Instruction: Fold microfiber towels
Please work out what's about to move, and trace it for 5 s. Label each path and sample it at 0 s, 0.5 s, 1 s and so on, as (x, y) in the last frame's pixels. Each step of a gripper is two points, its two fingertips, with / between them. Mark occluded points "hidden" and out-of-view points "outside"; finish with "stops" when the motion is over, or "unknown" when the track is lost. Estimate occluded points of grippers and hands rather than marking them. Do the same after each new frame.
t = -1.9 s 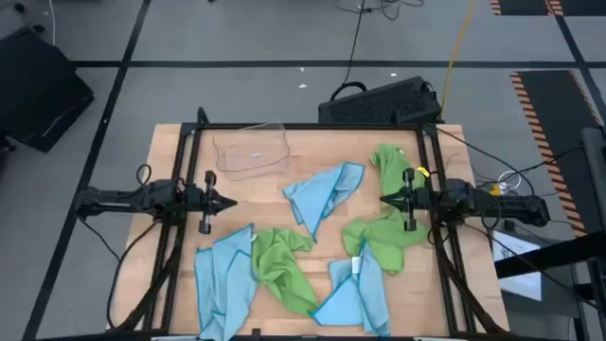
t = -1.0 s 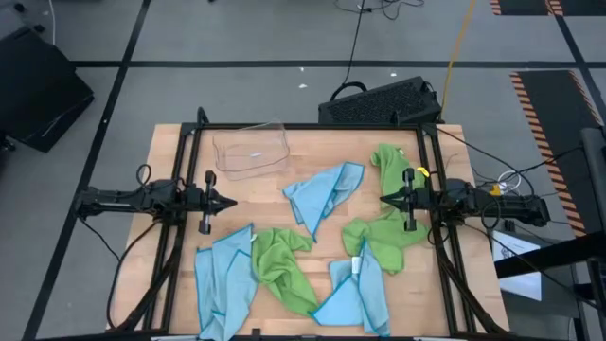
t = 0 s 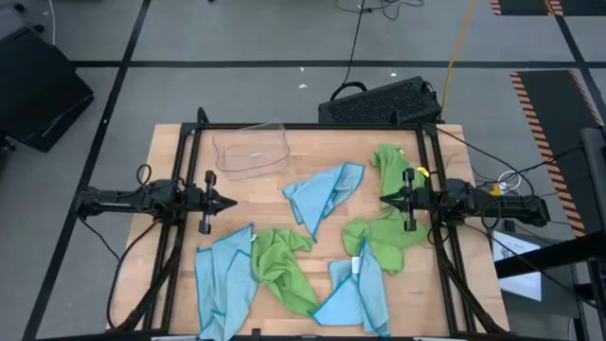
robot's left gripper: (238, 204)/(238, 205) (238, 204)/(238, 205) (238, 204)/(238, 205) (238, 204)/(238, 205) (238, 204)/(238, 205) (238, 204)/(238, 205) (238, 204)/(238, 205) (238, 204)/(238, 204) (238, 204)/(238, 204) (234, 202)/(234, 202) (253, 217)/(253, 217)

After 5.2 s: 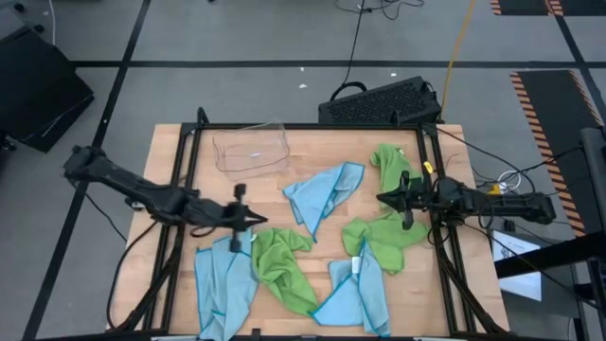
blue microfiber towel: (322, 194) (322, 194) (322, 194) (322, 194) (322, 194) (322, 194) (322, 195) (320, 202) (319, 208) stops
robot's left gripper: (270, 221)/(270, 221) (297, 230)/(298, 238) (312, 242)/(315, 255) (317, 236)/(321, 249) (313, 226)/(318, 237) (314, 229)/(314, 230) (310, 221)/(310, 222) (295, 228)/(296, 228) (292, 222)/(292, 223) (284, 197)/(285, 197) (285, 195)/(285, 195)
robot's right gripper: (376, 198)/(376, 198) (375, 196)/(375, 196) (374, 195)/(374, 195) (374, 194)/(374, 194) (375, 191)/(375, 191) (376, 185)/(376, 185) (363, 198)/(363, 196) (351, 208)/(352, 199) (358, 217)/(360, 203) (358, 220)/(359, 206) (348, 229)/(349, 213)

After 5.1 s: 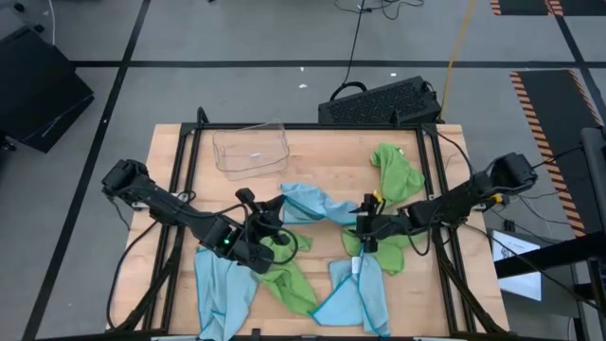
robot's left gripper: (285, 195)/(285, 195) (285, 194)/(285, 194) (289, 191)/(289, 191) (282, 183)/(282, 184) (282, 180)/(283, 180) (283, 180)/(284, 181) (284, 181)/(284, 181) (283, 181)/(284, 182) (284, 182)/(285, 183) (288, 196)/(288, 197) (287, 199)/(288, 199)
robot's right gripper: (349, 229)/(350, 213) (357, 219)/(359, 207) (351, 226)/(353, 215) (364, 228)/(366, 216) (355, 230)/(357, 217) (354, 229)/(355, 218) (351, 226)/(353, 218) (351, 227)/(352, 220) (356, 214)/(356, 214) (359, 204)/(359, 203) (359, 204)/(361, 200)

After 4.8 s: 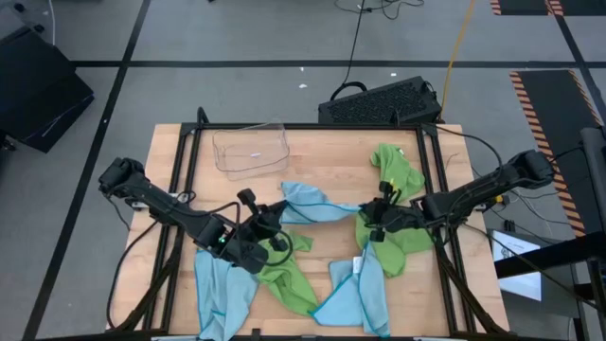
blue microfiber towel: (312, 205) (313, 204) (314, 204) (315, 205) (314, 204) (314, 206) (319, 219) (317, 228) (315, 236) (310, 251) (305, 269)
robot's left gripper: (287, 200)/(288, 201) (286, 193)/(286, 194) (284, 188)/(285, 188) (284, 185)/(285, 186) (284, 185)/(284, 186) (286, 191)/(287, 192) (286, 224)/(286, 225) (254, 210)/(254, 211) (255, 259)/(255, 261) (247, 239)/(247, 239) (246, 287)/(246, 288)
robot's right gripper: (359, 208)/(359, 206) (364, 202)/(367, 194) (366, 221)/(368, 213) (363, 222)/(365, 212) (360, 214)/(361, 209) (361, 206)/(361, 206) (358, 197)/(358, 197) (372, 171)/(372, 170) (382, 199)/(383, 199) (380, 216)/(381, 216) (338, 253)/(338, 253)

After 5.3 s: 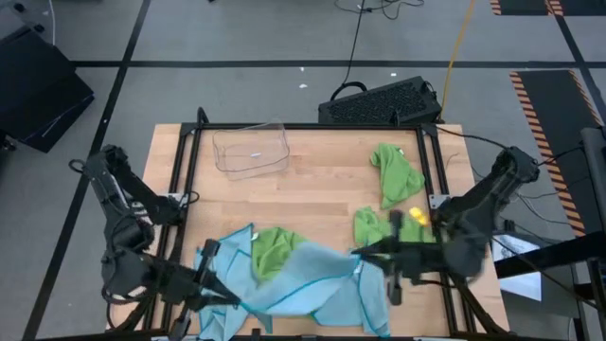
blue microfiber towel: (302, 282) (303, 243) (302, 214) (300, 215) (301, 205) (300, 213) (299, 217) stops
robot's left gripper: (243, 301)/(243, 302) (244, 194)/(244, 194) (247, 173)/(247, 174) (247, 179)/(247, 179) (245, 160)/(245, 161) (249, 185)/(249, 186) (242, 197)/(243, 197) (253, 209)/(254, 210) (251, 204)/(251, 205) (253, 201)/(253, 202) (253, 219)/(253, 220)
robot's right gripper: (352, 251)/(352, 251) (361, 197)/(361, 196) (361, 176)/(361, 175) (357, 184)/(357, 184) (353, 165)/(353, 165) (349, 184)/(349, 184) (351, 194)/(351, 194) (349, 193)/(349, 193) (351, 193)/(351, 193) (350, 189)/(350, 188) (354, 210)/(354, 209)

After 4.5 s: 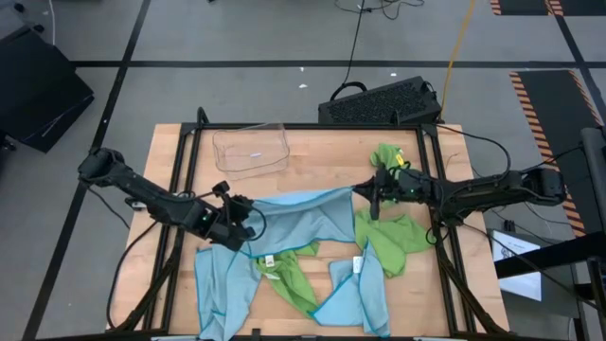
robot's left gripper: (253, 201)/(253, 202) (253, 219)/(253, 220) (256, 232)/(256, 233) (254, 235)/(254, 236) (254, 239)/(254, 239) (254, 240)/(254, 242) (254, 241)/(255, 249) (252, 230)/(253, 240) (246, 223)/(249, 232) (236, 216)/(240, 224) (233, 213)/(237, 221)
robot's right gripper: (350, 189)/(350, 188) (354, 210)/(354, 209) (350, 212)/(350, 211) (355, 223)/(355, 222) (354, 229)/(354, 229) (355, 239)/(355, 236) (360, 245)/(360, 235) (366, 243)/(367, 234) (370, 244)/(372, 233) (371, 246)/(371, 235) (368, 242)/(368, 231)

